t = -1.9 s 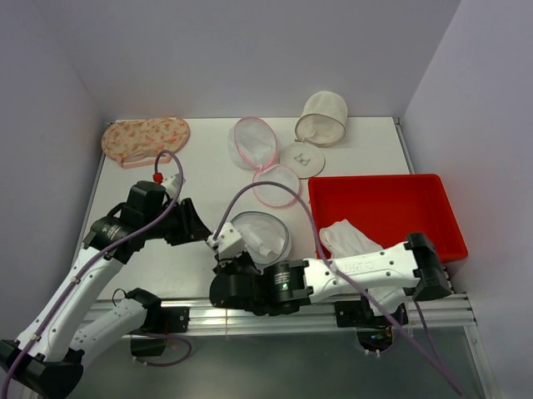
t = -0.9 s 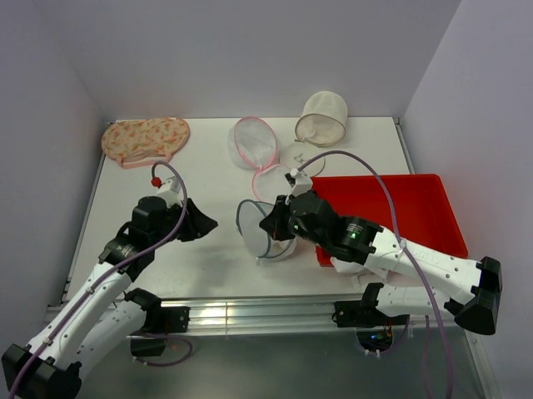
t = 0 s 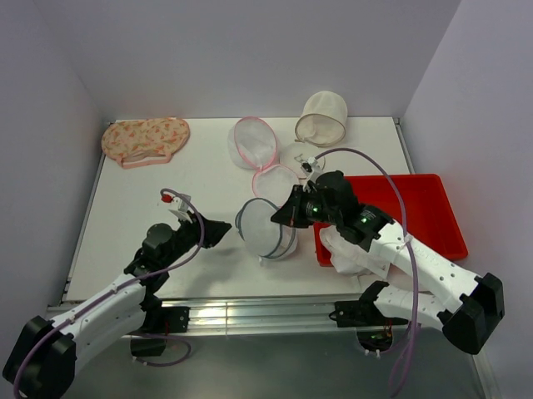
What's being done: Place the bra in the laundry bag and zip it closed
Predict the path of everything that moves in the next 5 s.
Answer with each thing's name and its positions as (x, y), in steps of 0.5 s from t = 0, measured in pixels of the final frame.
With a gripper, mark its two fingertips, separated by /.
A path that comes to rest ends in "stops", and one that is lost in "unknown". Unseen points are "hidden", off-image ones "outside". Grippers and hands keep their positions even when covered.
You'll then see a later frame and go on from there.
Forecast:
white mesh laundry bag with grey zipper: (267, 229) (272, 227) (272, 225) (271, 223) stops
robot's left gripper: (224, 223)/(230, 224) (228, 225)/(233, 226) (231, 221)/(237, 222) (232, 219)/(239, 220) (229, 219)/(236, 219) (229, 229)/(236, 230) (234, 231)/(242, 232) (241, 228)/(248, 230) (246, 229)/(250, 230) (250, 229)/(252, 230) (252, 231)/(252, 231)
robot's right gripper: (272, 218)/(272, 218) (286, 214)/(294, 214) (292, 210)/(308, 210) (284, 208)/(297, 208) (277, 195)/(289, 194) stops

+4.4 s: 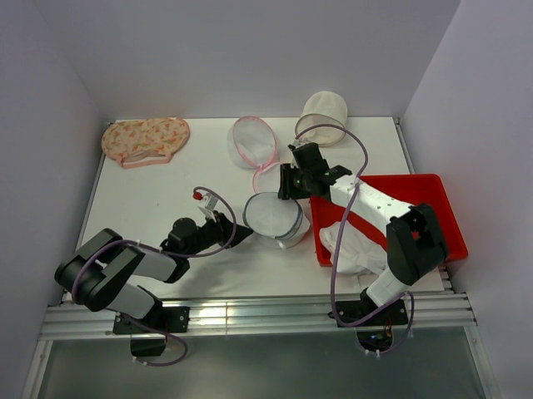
white mesh laundry bag with grey zipper: (277, 219) (274, 221) (272, 222) (271, 224) (272, 227) (272, 229) (268, 226) (256, 221) (244, 221) (239, 219) (241, 216)
robot's left gripper: (249, 229)/(252, 230) (252, 231)/(252, 231) (248, 230)/(248, 230) (248, 247)/(248, 247) (261, 256)/(261, 256) (268, 262)/(268, 262) (265, 261)/(265, 261) (245, 251)/(245, 251) (221, 245)/(221, 245) (233, 251)/(233, 251) (248, 245)/(248, 245)
robot's right gripper: (279, 196)/(290, 195) (280, 196)/(290, 195) (280, 194)/(295, 193) (261, 206)/(281, 202) (273, 254)/(289, 257) (274, 248)/(285, 256) (271, 249)/(275, 252) (256, 230)/(257, 231) (254, 214)/(258, 213) (255, 207)/(269, 206) (254, 243)/(268, 245)

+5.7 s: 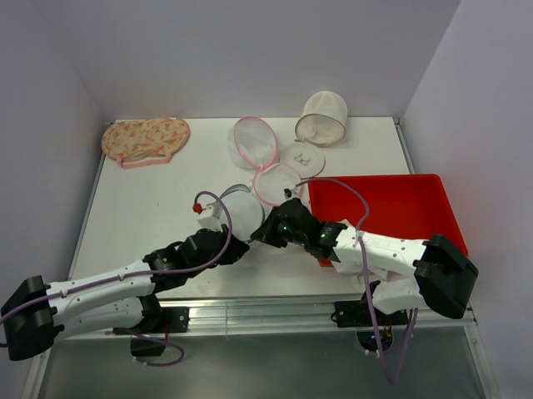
white mesh laundry bag with grey zipper: (240, 214) (236, 219) (228, 219) (227, 217) (230, 218) (227, 220) (223, 220) (225, 220) (231, 222) stops
robot's left gripper: (248, 246)/(248, 246) (227, 245)/(227, 245) (227, 251)/(227, 251) (247, 243)/(247, 243) (253, 242)/(253, 242) (239, 240)/(239, 240) (229, 245)/(229, 245) (250, 242)/(250, 242) (258, 238)/(258, 238) (257, 237)/(257, 237) (237, 242)/(237, 242)
robot's right gripper: (254, 235)/(254, 235) (260, 210)/(260, 210) (248, 195)/(259, 195) (259, 220)/(273, 221) (249, 227)/(258, 231) (252, 209)/(252, 209) (235, 202)/(240, 202) (246, 199)/(262, 199) (254, 223)/(269, 226) (254, 223)/(254, 223) (258, 211)/(258, 211)

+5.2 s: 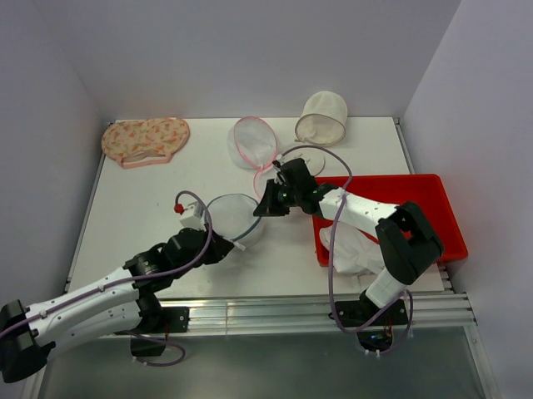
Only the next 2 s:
robot's left gripper: (232, 244)/(232, 244) (222, 243)/(228, 242) (217, 227)/(228, 224) (212, 225)/(224, 223) (204, 225)/(217, 223)
robot's right gripper: (257, 213)/(257, 213) (257, 210)/(267, 211) (257, 194)/(274, 195) (286, 209)/(304, 207) (298, 218)/(318, 218)

